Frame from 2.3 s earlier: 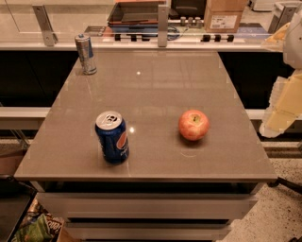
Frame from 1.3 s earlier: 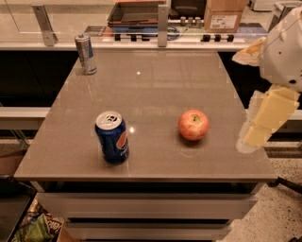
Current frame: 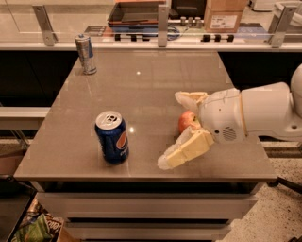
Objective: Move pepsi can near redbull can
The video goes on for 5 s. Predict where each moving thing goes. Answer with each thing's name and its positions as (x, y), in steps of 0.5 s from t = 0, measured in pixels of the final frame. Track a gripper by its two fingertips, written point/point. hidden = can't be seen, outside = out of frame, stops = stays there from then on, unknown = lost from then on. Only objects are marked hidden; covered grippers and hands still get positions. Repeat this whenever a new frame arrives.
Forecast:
blue pepsi can: (112, 137) (112, 137) (112, 137) (112, 137) (112, 137) (112, 137) (112, 138) (111, 138) (110, 139) (118, 128) (126, 116)
robot gripper with yellow fingers: (160, 165)/(176, 95) (140, 161)/(158, 90) (125, 162)/(143, 90) (112, 164)/(131, 92) (100, 166)/(119, 94) (97, 158)/(115, 99) (94, 144)/(105, 111) (93, 143)/(103, 112) (92, 142)/(101, 113) (100, 129)/(109, 101) (108, 117)/(118, 89)

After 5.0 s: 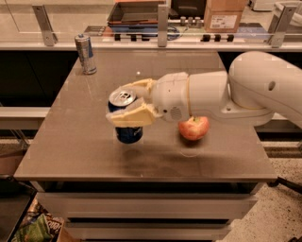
blue pepsi can: (126, 116) (139, 89) (149, 67) (149, 54) (144, 49) (136, 47) (130, 46) (124, 46) (118, 49) (114, 52) (111, 55)
robot gripper with yellow fingers: (108, 117)/(118, 89) (122, 87)/(133, 63) (132, 63)/(143, 42) (134, 49)/(144, 31) (131, 44)/(140, 28) (123, 41)/(133, 27) (117, 41)/(126, 26) (111, 42)/(120, 27) (103, 45)/(112, 30) (100, 48)/(109, 33) (97, 52)/(107, 37)

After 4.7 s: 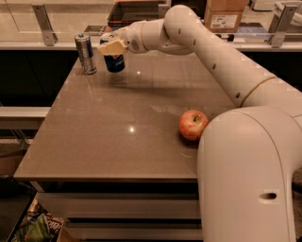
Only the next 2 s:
blue pepsi can: (113, 52) (110, 57) (109, 59) stops
robot gripper with yellow fingers: (99, 49)/(108, 34) (97, 53)/(106, 39) (96, 55)/(105, 41) stops

